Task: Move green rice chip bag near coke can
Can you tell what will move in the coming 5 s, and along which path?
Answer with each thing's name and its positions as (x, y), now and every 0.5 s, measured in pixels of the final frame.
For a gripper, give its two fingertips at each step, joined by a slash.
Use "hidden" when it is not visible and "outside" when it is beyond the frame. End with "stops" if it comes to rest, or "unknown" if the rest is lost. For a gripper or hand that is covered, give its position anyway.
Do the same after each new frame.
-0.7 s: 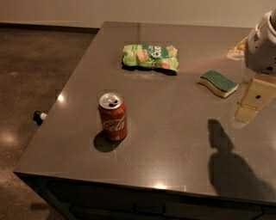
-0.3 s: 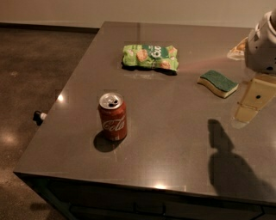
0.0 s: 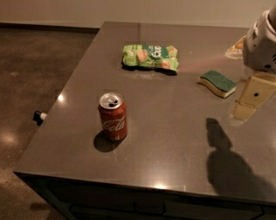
robot gripper: (235, 123)/(227, 55) (215, 101)/(216, 44) (194, 87)/(199, 40) (173, 77)/(179, 39) (152, 66)/(160, 38) (153, 69)/(160, 41) (154, 71)/(161, 44) (155, 72)/(160, 49) (154, 68)/(158, 55) (159, 66)/(161, 57) (163, 63)/(164, 56)

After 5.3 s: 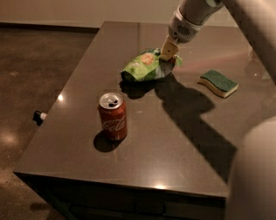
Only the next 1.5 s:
green rice chip bag: (150, 66) (140, 81) (130, 92) (126, 94)
red coke can: (113, 116) (113, 116) (111, 119) (110, 123)
robot gripper: (163, 63)/(164, 57) (155, 80)/(157, 72) (145, 93)/(147, 85) (140, 98)/(144, 79)

